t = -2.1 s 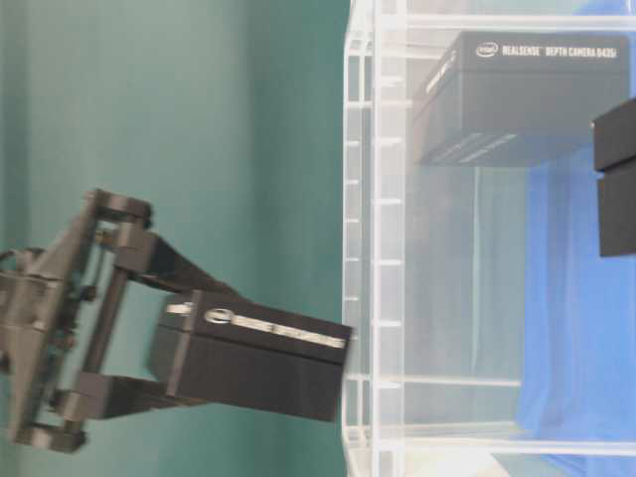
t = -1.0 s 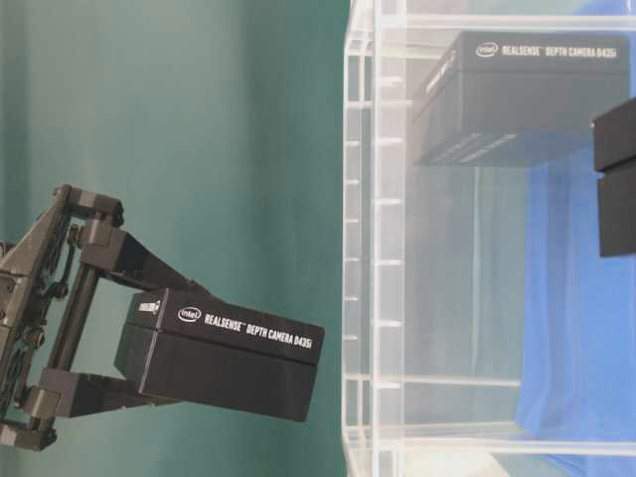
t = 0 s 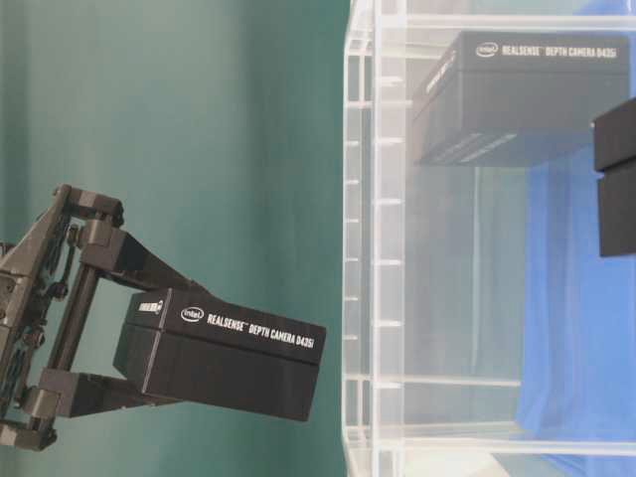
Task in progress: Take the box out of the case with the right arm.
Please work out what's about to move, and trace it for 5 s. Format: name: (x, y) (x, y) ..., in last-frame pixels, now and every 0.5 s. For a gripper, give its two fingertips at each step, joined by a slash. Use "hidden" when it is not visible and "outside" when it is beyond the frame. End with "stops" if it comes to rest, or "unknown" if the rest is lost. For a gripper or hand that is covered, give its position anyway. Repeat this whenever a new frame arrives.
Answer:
black RealSense camera box: (222, 355) (222, 356) (206, 384) (149, 412) (144, 407) (222, 396) (475, 414) (584, 438) (598, 440) (612, 442) (612, 442)
robot's right gripper: (180, 392)/(205, 306) (179, 393)/(205, 307) (155, 428)/(188, 328) outside/(138, 353) outside/(105, 347) outside/(166, 328) outside/(446, 359) outside outside outside outside

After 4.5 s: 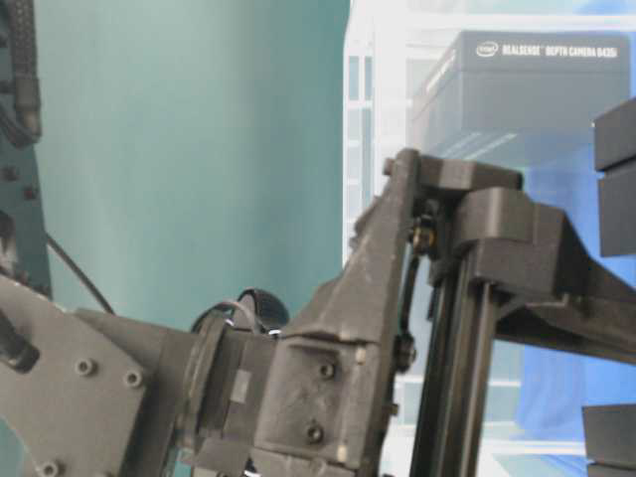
robot's right gripper: outside outside outside/(598, 352) outside/(361, 334) (340, 384)/(341, 178) (294, 97)/outside outside outside outside outside outside

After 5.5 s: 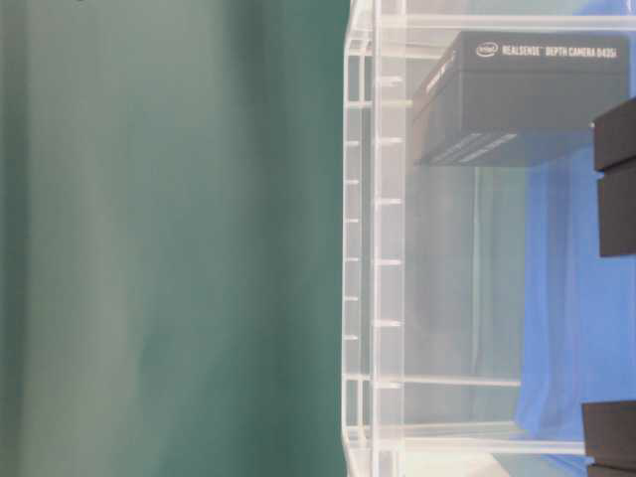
robot's right gripper: outside (276, 18)/outside (291, 172)/(313, 61) (293, 164)/(311, 52) (293, 165)/(312, 52) (294, 165)/(312, 52) (298, 166)/(316, 54) (298, 167)/(315, 55) (319, 176)/(334, 64) (391, 178)/(404, 65) (444, 181)/(453, 69)

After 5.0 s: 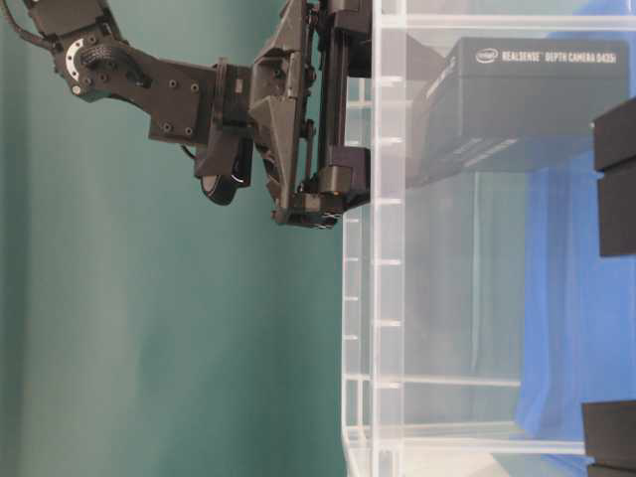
black RealSense camera box: (523, 104) (524, 102) (525, 99) (475, 93) (356, 79) (250, 82) (233, 79) (233, 79) (233, 79) (231, 75) (221, 60)
robot's right gripper: (444, 181)/(453, 69) (450, 174)/(458, 80) (450, 162)/(456, 80) (437, 146)/(442, 64) (293, 136)/(300, 55) (195, 137)/(203, 57) (177, 134)/(185, 53) stops

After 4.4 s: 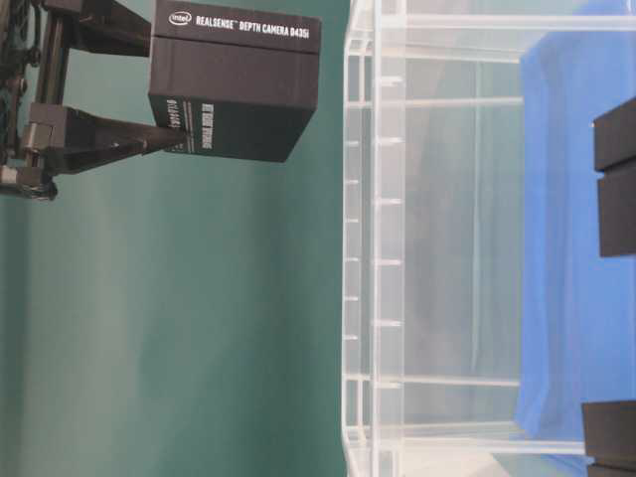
black RealSense camera box: (233, 79) (223, 63) (214, 48) hidden hidden hidden (417, 2) hidden hidden hidden hidden
robot's right gripper: (175, 134)/(184, 53) (176, 134)/(185, 53) (160, 109)/(167, 23) (120, 26)/outside outside outside outside outside outside outside outside

